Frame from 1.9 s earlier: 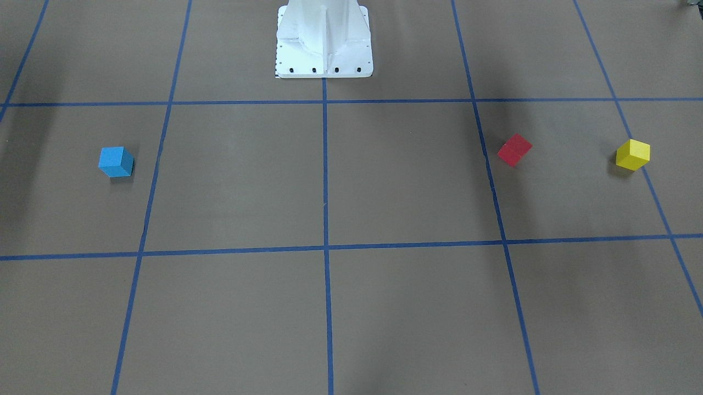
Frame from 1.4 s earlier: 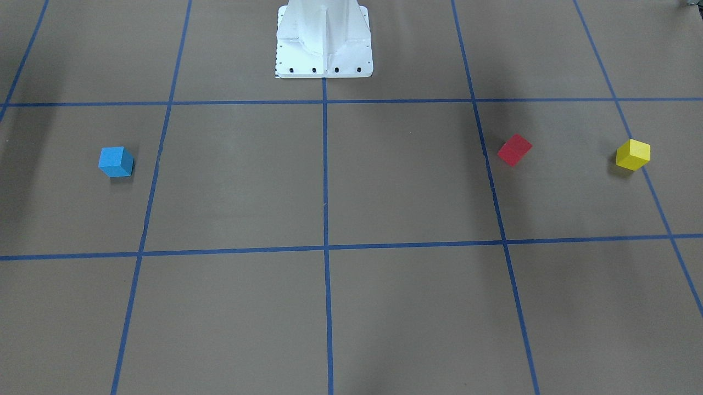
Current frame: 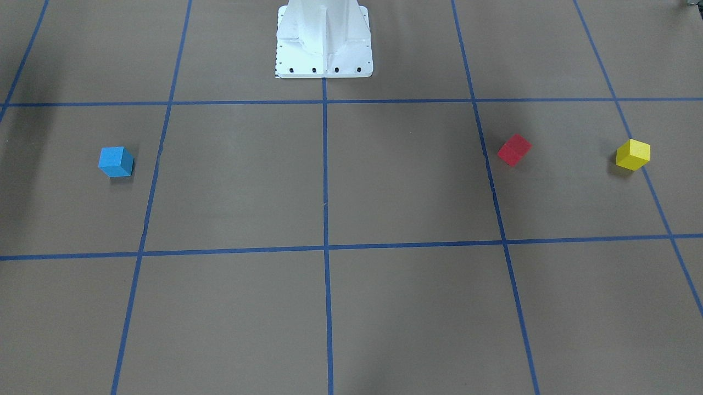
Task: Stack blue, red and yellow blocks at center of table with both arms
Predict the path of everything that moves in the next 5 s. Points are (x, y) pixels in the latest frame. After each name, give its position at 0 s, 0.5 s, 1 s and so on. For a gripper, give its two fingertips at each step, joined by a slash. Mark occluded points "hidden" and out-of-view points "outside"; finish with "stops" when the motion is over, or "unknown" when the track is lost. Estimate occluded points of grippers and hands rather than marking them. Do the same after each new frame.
blue block: (115, 161) (115, 161) (115, 161) (115, 161) (125, 164) (134, 167) (144, 170) (224, 188) (300, 204) (321, 201) (326, 201)
robot's right gripper: outside outside (76, 149)/(31, 151) (116, 151)/(75, 156) (127, 152)/(87, 158) (131, 160)/(100, 164) (158, 170)/(136, 174) (226, 186)/(203, 188) (314, 203)/(292, 203) (339, 200)/(316, 199) (348, 198)/(309, 197)

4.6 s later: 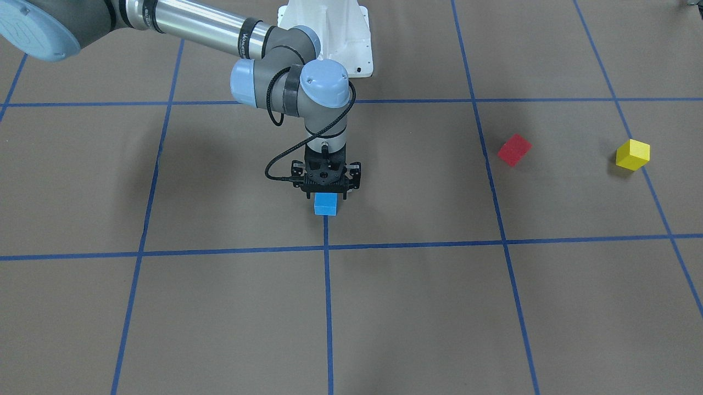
red block: (514, 150) (514, 150) (514, 150) (514, 150) (514, 150) (513, 150) (511, 149) (507, 146) (494, 142) (418, 160) (366, 175)
robot's left gripper: outside outside outside (694, 175)/(645, 155) (590, 165)/(553, 144) (536, 161)/(504, 142) (522, 158)/(493, 139) (510, 155)/(493, 143) (503, 153)/(484, 142) (437, 166)/(414, 159) (351, 186)/(327, 183)
robot's right gripper: (342, 199)/(312, 198) (346, 202)/(306, 201) (275, 242)/(226, 243) (91, 249)/(30, 259) outside outside outside outside outside outside outside

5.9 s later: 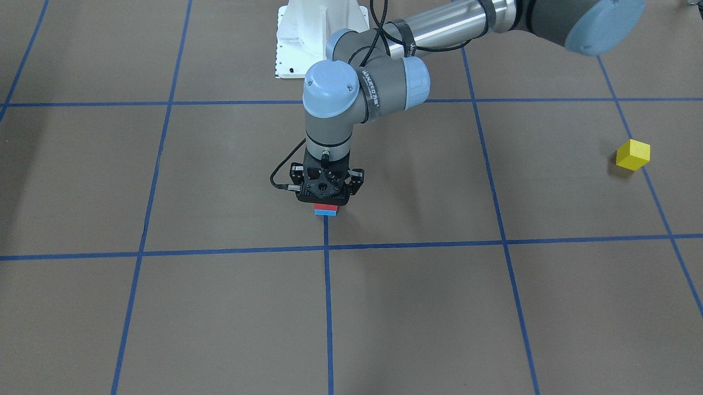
robot's left gripper: (338, 202)/(314, 200) (337, 200)/(314, 198) (337, 199)/(313, 197) (339, 199)/(315, 197) (347, 190)/(307, 184) (373, 174)/(331, 164) (505, 181)/(464, 164) (651, 160)/(608, 142) (678, 133)/(638, 123) (677, 138)/(640, 131) (661, 143)/(624, 135)

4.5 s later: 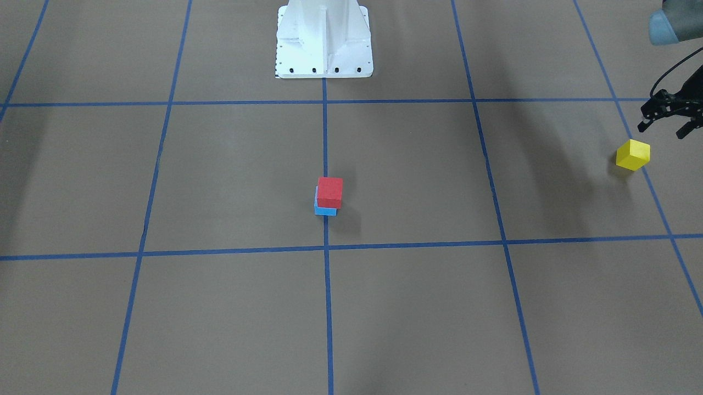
yellow block: (633, 155) (633, 155) (633, 155) (633, 155) (629, 156) (598, 160) (520, 169) (443, 178) (383, 182) (357, 178) (330, 174)
robot's left gripper: (677, 138)/(640, 131) (661, 143)/(624, 135) (659, 155)/(622, 145) (655, 163)/(619, 152) (640, 162)/(616, 154) (624, 170)/(604, 162) (595, 187)/(572, 180) (490, 193)/(466, 189) (371, 188)/(346, 186) (342, 181)/(318, 179) (339, 179)/(315, 177)

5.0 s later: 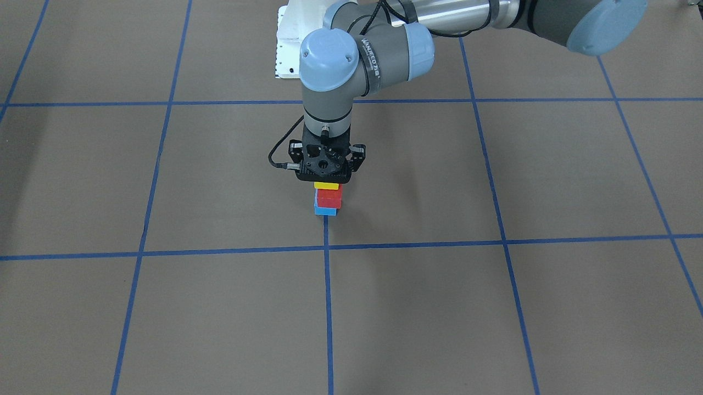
robot's left gripper: (339, 179)/(315, 177) (341, 181)/(317, 179) (342, 183)/(318, 181) (347, 182)/(312, 179) (351, 181)/(308, 177) (397, 179)/(351, 172) (556, 179)/(507, 163) outside/(680, 150) outside outside outside

